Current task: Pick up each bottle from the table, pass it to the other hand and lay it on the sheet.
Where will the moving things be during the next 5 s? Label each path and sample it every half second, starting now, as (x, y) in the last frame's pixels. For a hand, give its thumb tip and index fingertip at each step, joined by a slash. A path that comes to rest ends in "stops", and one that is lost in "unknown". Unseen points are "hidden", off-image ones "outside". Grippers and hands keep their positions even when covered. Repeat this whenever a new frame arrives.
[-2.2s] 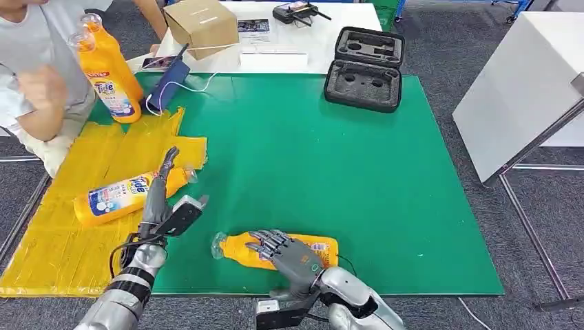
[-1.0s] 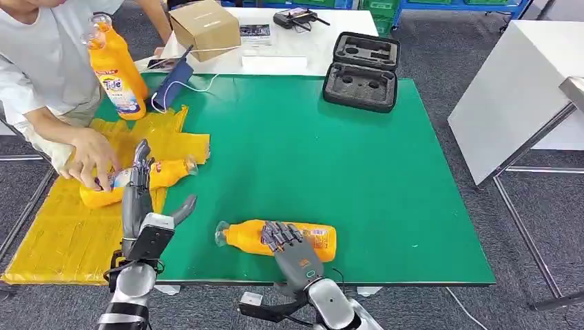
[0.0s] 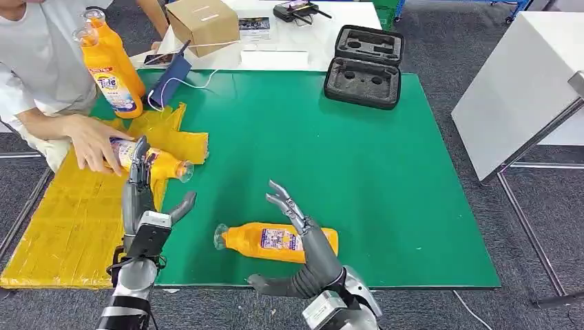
orange Tide bottle: (146, 160) (115, 118) (87, 96) (95, 99) (100, 97) stops
orange Tide bottle: (279, 242) (279, 242) (277, 241) (276, 266) (275, 274) (274, 276) (276, 275) (276, 275) (276, 275) (279, 272) (293, 258)
left robot hand: (193, 192)/(143, 137) (188, 192)/(136, 138) (184, 192)/(132, 138) (183, 191)/(131, 139) (183, 192)/(130, 141) (183, 195)/(129, 144) (183, 190)/(129, 138) (183, 183)/(128, 132) (180, 180)/(127, 130) (178, 180)/(125, 131) (175, 183)/(122, 135)
right robot hand: (248, 279)/(266, 196) (262, 264)/(268, 196) (284, 238)/(283, 183) (303, 234)/(301, 185) (297, 225)/(301, 175) (285, 211)/(299, 160) (237, 263)/(242, 191) (239, 297)/(212, 231) (232, 301)/(204, 246) (240, 291)/(209, 247) (259, 271)/(232, 229)
human hand on the left: (133, 139)/(121, 173) (96, 113)/(121, 135) (80, 106)/(119, 105) (92, 112)/(124, 105) (94, 111)/(128, 107) (95, 110)/(130, 108) (100, 114)/(126, 117) (115, 125)/(123, 135) (115, 136)/(118, 147) (102, 140)/(107, 152) (92, 140)/(99, 150)
human hand on the right: (152, 46)/(163, 48) (152, 46)/(163, 48) (152, 46)/(163, 48) (152, 49)/(163, 51) (151, 50)/(162, 52) (151, 50)/(162, 52) (151, 50)/(162, 52) (151, 50)/(162, 52) (147, 52)/(155, 54) (163, 51)/(171, 50) (169, 51)/(179, 48)

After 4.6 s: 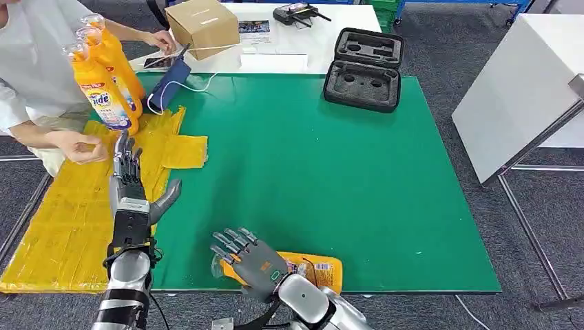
orange Tide bottle: (280, 272) (296, 254) (317, 241) (319, 243) (318, 248) (317, 253) (320, 253) (323, 254) (325, 255) (334, 252) (342, 248)
left robot hand: (178, 180)/(125, 131) (175, 183)/(121, 136) (171, 186)/(117, 140) (168, 190)/(114, 145) (164, 191)/(109, 146) (160, 192)/(104, 148) (153, 196)/(96, 155) (146, 199)/(88, 161) (141, 202)/(81, 167) (139, 203)/(80, 169) (139, 205)/(79, 172)
right robot hand: (243, 289)/(211, 247) (263, 266)/(237, 224) (285, 248)/(268, 203) (286, 257)/(271, 210) (282, 271)/(267, 221) (281, 283)/(267, 231) (292, 287)/(278, 235) (304, 292)/(289, 240) (316, 297)/(299, 244) (327, 296)/(308, 242) (333, 292)/(317, 238)
human hand on the left: (99, 140)/(105, 152) (90, 140)/(98, 149) (90, 138)/(98, 147) (92, 135)/(100, 145) (93, 133)/(101, 143) (94, 131)/(102, 141) (94, 131)/(103, 141) (94, 131)/(103, 141) (94, 131)/(103, 141) (95, 131)/(104, 141) (98, 129)/(107, 139)

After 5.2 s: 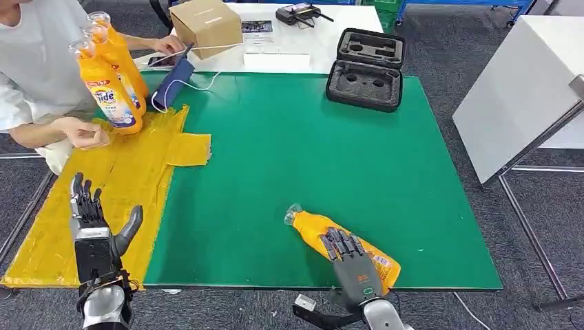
orange Tide bottle: (345, 247) (347, 246) (345, 245) (345, 245) (345, 245) (348, 242) (352, 237) (354, 231) (353, 222) (352, 212) (337, 204)
left robot hand: (139, 206)/(79, 173) (139, 208)/(79, 175) (137, 210)/(76, 178) (133, 211)/(71, 182) (131, 212)/(70, 183) (132, 213)/(71, 184) (133, 213)/(73, 185) (139, 211)/(82, 182) (153, 204)/(99, 173) (166, 198)/(117, 164) (187, 203)/(144, 164)
right robot hand: (335, 292)/(320, 236) (334, 290)/(324, 235) (298, 249)/(315, 191) (303, 250)/(310, 191) (323, 267)/(320, 213) (339, 269)/(336, 216) (352, 265)/(352, 214) (362, 258)/(362, 208) (364, 246)/(365, 198) (367, 234)/(367, 187) (353, 228)/(354, 183)

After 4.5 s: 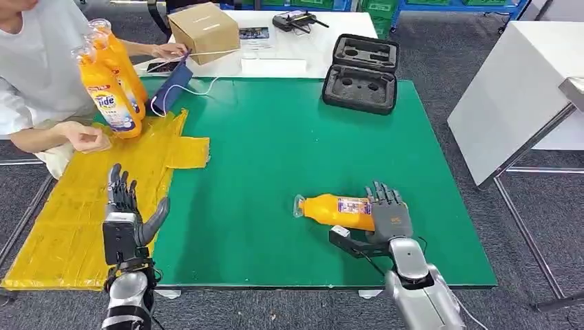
orange Tide bottle: (352, 212) (337, 204) (322, 196) (290, 194) (254, 194) (233, 198) (215, 202) (196, 199) (174, 183) (151, 168) (111, 191)
left robot hand: (166, 198)/(117, 164) (187, 203)/(144, 164) (208, 208)/(172, 163) (235, 215)/(200, 169) (265, 224)/(228, 175) (259, 225)/(223, 180) (245, 224)/(210, 184) (223, 218)/(191, 181) (188, 205)/(162, 167) (153, 191)/(132, 152) (127, 204)/(114, 170)
right robot hand: (367, 234)/(367, 187) (353, 228)/(354, 183) (339, 221)/(341, 179) (313, 223)/(311, 181) (284, 227)/(277, 184) (264, 232)/(252, 185) (246, 237)/(228, 186) (242, 237)/(231, 180) (258, 226)/(272, 164) (274, 216)/(314, 149) (295, 208)/(343, 143)

